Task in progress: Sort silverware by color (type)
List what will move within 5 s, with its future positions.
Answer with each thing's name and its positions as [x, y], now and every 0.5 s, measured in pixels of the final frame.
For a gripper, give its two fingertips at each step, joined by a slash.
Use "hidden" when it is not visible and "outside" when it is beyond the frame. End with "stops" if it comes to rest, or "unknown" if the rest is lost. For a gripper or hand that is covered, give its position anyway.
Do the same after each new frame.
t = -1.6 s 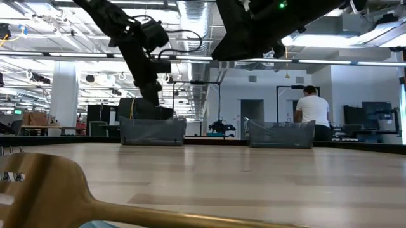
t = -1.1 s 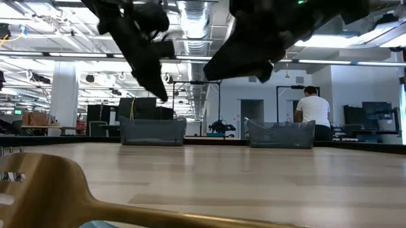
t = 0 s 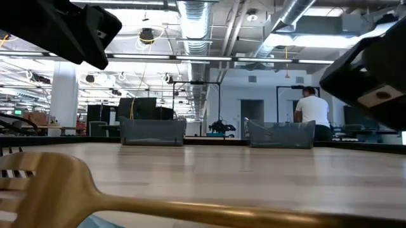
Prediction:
gold fork: [178, 205] [179, 200] [180, 195] [183, 191] [197, 166] [225, 72] [221, 64] [217, 56] [146, 53] [53, 53] hidden
fork with teal handle: [63, 203] [74, 203] [85, 203] [96, 200] [120, 183] [156, 152] [157, 152] stops
robot's left gripper: [102, 65]/[82, 60] [113, 67]/[96, 63] [114, 68]/[98, 66] [114, 73]/[99, 73] [113, 76]/[99, 75] [127, 85]/[121, 88] [187, 68]/[187, 67] [212, 35]/[213, 30] [198, 48]/[198, 47] [53, 37]/[52, 36] outside
robot's right gripper: outside [337, 166]/[315, 160] [268, 137]/[253, 135] outside/[268, 213] [265, 203]/[263, 201] [226, 71]/[227, 71] [217, 57]/[218, 58] [215, 57]/[216, 58] [214, 55]/[218, 61] [197, 72]/[204, 79] [187, 67]/[193, 74]

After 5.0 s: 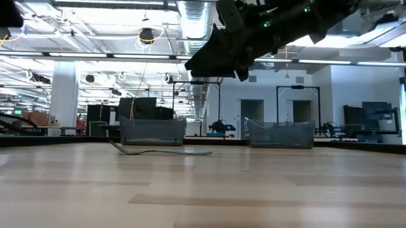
fork with teal handle: [160, 151] [160, 151] [160, 151] [188, 143] [253, 109] [275, 110] [278, 129] [279, 137] stops
robot's left gripper: outside outside outside [60, 47]/[38, 32] [96, 45]/[85, 36] [121, 44]/[112, 37] [134, 39]/[134, 34] [129, 6]/outside [112, 11]/[110, 3] [106, 31]/[104, 25] [102, 35]/[100, 29]
robot's right gripper: [187, 67]/[193, 74] [149, 123]/[157, 123] [154, 156]/[161, 154] [186, 149]/[186, 149] [252, 112]/[252, 112] [269, 107]/[269, 107] [268, 101]/[272, 99] [254, 21]/[252, 30] outside/[296, 8] [315, 25]/[311, 33] [325, 41]/[320, 49]

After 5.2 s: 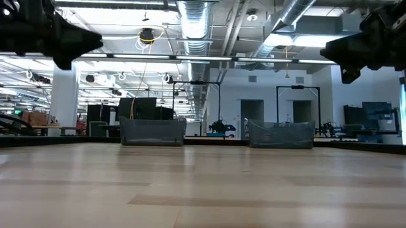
robot's left gripper: [102, 42]/[101, 37] [103, 56]/[102, 51] stops
robot's right gripper: [326, 45]/[321, 52] [326, 52]/[320, 58] stops

